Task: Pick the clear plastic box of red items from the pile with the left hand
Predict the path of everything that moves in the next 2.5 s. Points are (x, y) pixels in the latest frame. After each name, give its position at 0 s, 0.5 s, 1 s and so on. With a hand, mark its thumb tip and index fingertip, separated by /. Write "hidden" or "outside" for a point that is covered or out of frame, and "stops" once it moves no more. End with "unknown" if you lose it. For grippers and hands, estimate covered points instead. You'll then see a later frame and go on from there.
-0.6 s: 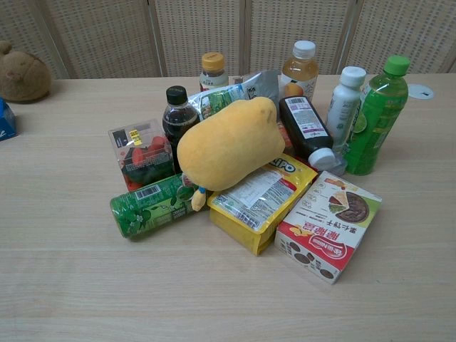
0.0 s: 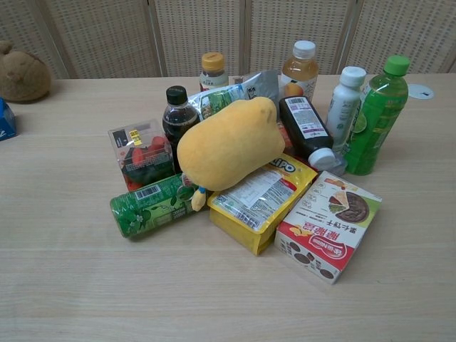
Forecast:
clear plastic box of red items: (142, 156) (142, 156) (143, 156) (149, 154) (154, 151) (148, 94)
cola bottle with black cap: (182, 132) (182, 132) (183, 132) (188, 129) (194, 125) (201, 115)
left robot hand: outside (86, 161)/(138, 94) (114, 164)/(161, 104) (129, 176)/(171, 117) (138, 171)/(173, 125) (133, 113)/(165, 50)

